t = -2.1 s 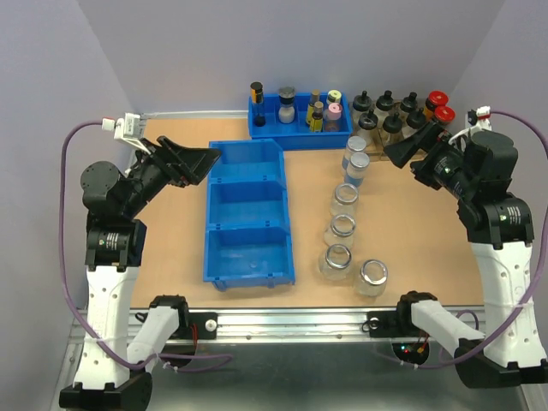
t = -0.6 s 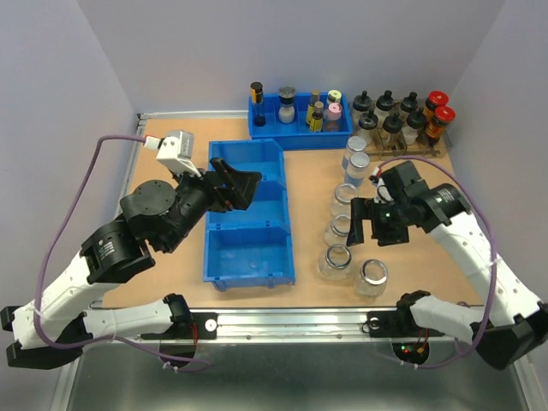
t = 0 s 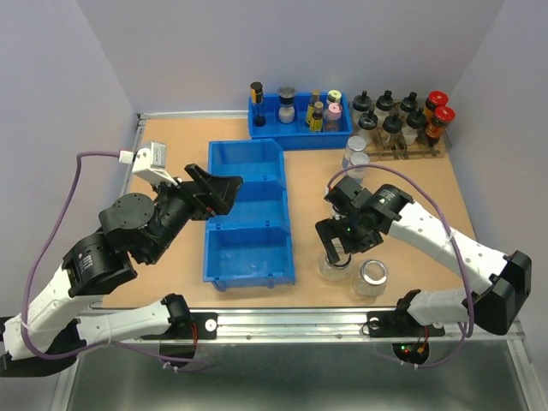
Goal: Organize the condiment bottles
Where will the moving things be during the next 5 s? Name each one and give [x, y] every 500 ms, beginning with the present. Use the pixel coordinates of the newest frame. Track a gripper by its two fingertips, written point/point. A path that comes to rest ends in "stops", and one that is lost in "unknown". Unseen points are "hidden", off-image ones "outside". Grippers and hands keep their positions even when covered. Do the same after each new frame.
round glass jar: [336, 262] [336, 262] [335, 261] [325, 257] [289, 249] [265, 255] [244, 258] [230, 262] stops
left gripper: [242, 180]/[191, 166] [240, 182]/[188, 168] [236, 183]/[182, 171] [228, 183]/[172, 173] [215, 180]/[155, 173] [205, 180]/[141, 176] [192, 180]/[123, 181] [183, 180]/[110, 184] [180, 179]/[105, 185] [207, 177]/[138, 178] [274, 178]/[224, 163]
right gripper: [332, 262]/[353, 252] [326, 261]/[350, 254] [327, 260]/[349, 253] [319, 254]/[341, 247] [285, 248]/[305, 239] [259, 263]/[276, 253] [235, 271]/[255, 264] [213, 277]/[242, 275] [211, 265]/[241, 268] [246, 238]/[273, 251] [332, 234]/[360, 241]

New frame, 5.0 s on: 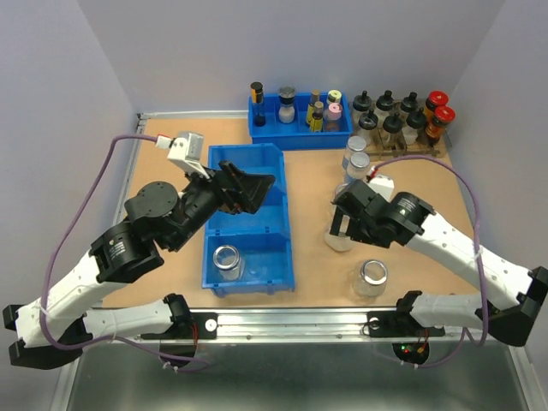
round glass jar: [371, 278] [371, 278] [371, 278] [367, 276] [336, 259] [306, 242] [286, 248] [271, 261] [265, 260] [255, 260] [255, 260]
left gripper: [274, 178]/[224, 163] [285, 188]/[242, 169] [280, 191]/[246, 177] [273, 193]/[247, 183] [254, 192]/[230, 184] [236, 191]/[213, 185] [232, 190]/[210, 185] [233, 189]/[210, 185] [231, 189]/[208, 185] [234, 189]/[210, 185] [250, 188]/[224, 183]
right gripper: [332, 234]/[360, 241] [350, 248]/[372, 261] [356, 257]/[378, 272] [357, 262]/[378, 278] [330, 246]/[352, 258] [303, 231]/[326, 237] [284, 236]/[306, 239] [266, 248]/[287, 253] [255, 247]/[276, 257] [251, 234]/[274, 243] [299, 222]/[322, 229]

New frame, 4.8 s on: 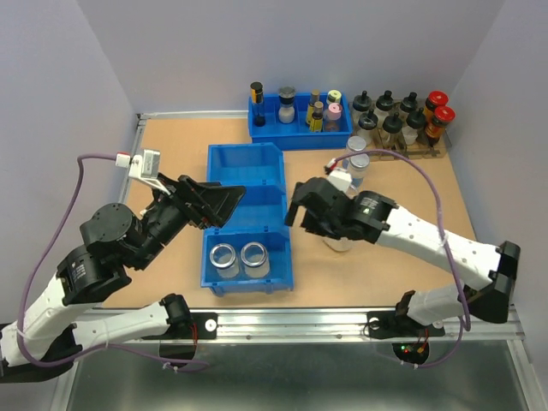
round glass jar: [340, 233] [340, 233] [340, 233] [339, 233] [337, 234] [335, 233] [334, 233] [326, 220] [303, 200] [275, 201] [249, 207]
left gripper: [246, 188]/[220, 184] [258, 187]/[232, 182] [260, 187]/[235, 180] [259, 188]/[235, 182] [256, 188]/[232, 182] [255, 188]/[230, 182] [254, 188]/[230, 182] [252, 188]/[227, 182] [250, 187]/[225, 182] [242, 188]/[220, 183] [237, 187]/[216, 182]
right gripper: [288, 224]/[310, 231] [321, 218]/[347, 224] [339, 219]/[367, 222] [334, 225]/[359, 222] [330, 225]/[354, 222] [327, 226]/[350, 221] [324, 229]/[348, 224] [320, 216]/[343, 213] [302, 195]/[324, 198] [272, 191]/[294, 200] [244, 194]/[265, 208]

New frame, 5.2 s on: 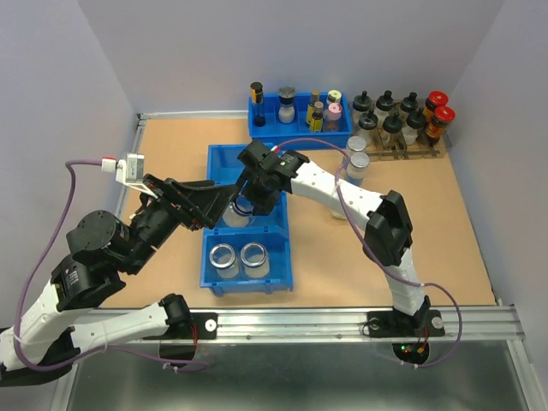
round glass jar: [239, 211] [229, 211] stops
left gripper: [236, 187]/[214, 182] [225, 186]/[203, 181] [223, 185]/[201, 181] [230, 183]/[207, 178] [237, 180]/[213, 176] [242, 181]/[218, 176] [236, 182]/[214, 177] [237, 182]/[215, 178] [236, 183]/[214, 179] [233, 184]/[212, 179] [231, 185]/[211, 181]
right gripper: [234, 198]/[254, 213] [224, 197]/[246, 216] [218, 194]/[247, 220] [266, 191]/[295, 210] [313, 188]/[343, 199] [335, 191]/[362, 196] [335, 190]/[362, 192] [334, 188]/[360, 192] [333, 189]/[358, 194] stops

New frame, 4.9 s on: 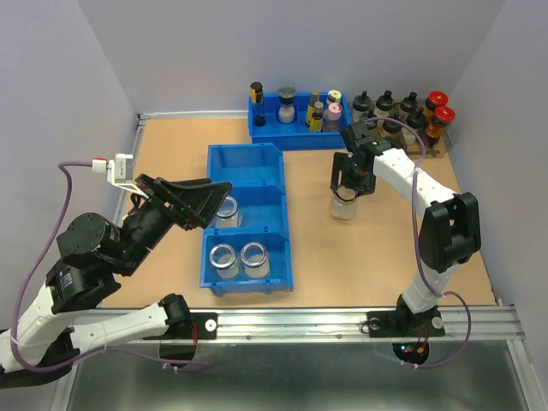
round glass jar: [344, 202] [343, 203] [328, 201] [288, 206] [261, 212] [254, 215] stops
right gripper: [335, 190]/[357, 194] [334, 191]/[356, 196] [321, 191]/[343, 194] [280, 197]/[301, 197] [252, 205]/[274, 204] [245, 204]/[270, 203] [254, 190]/[282, 190] [318, 161]/[343, 162] [359, 152]/[382, 153] [351, 159]/[373, 159] [345, 168]/[365, 168]

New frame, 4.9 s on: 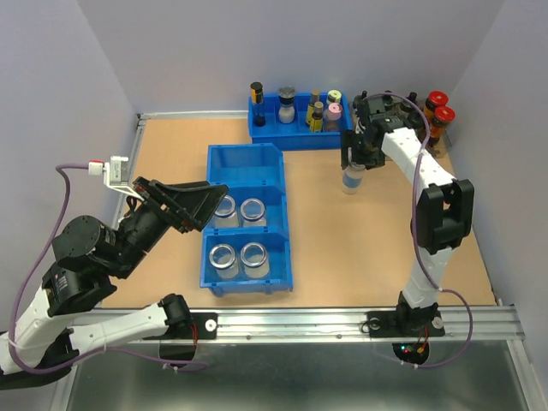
blue-label shaker bottle: [354, 173] [351, 172] [298, 163] [255, 162] [233, 164] [222, 165] stops
blue-label shaker bottle: [353, 157] hidden hidden [353, 157] [353, 157] [353, 157] [353, 157] [353, 157] [353, 157] [346, 160] [285, 160]
left gripper: [228, 187]/[208, 183] [227, 187]/[207, 183] [226, 189]/[206, 185] [221, 192]/[203, 187] [212, 200]/[194, 192] [207, 202]/[188, 194] [212, 198]/[192, 190] [229, 189]/[207, 183] [224, 184]/[205, 179] stops
right gripper: [345, 168]/[366, 167] [344, 170]/[363, 171] [296, 165]/[314, 163] [253, 167]/[269, 163] [232, 176]/[247, 171] [218, 177]/[237, 172] [246, 169]/[268, 166] [308, 158]/[334, 158] [340, 154]/[363, 155] [339, 155]/[359, 156] [285, 161]/[303, 158]

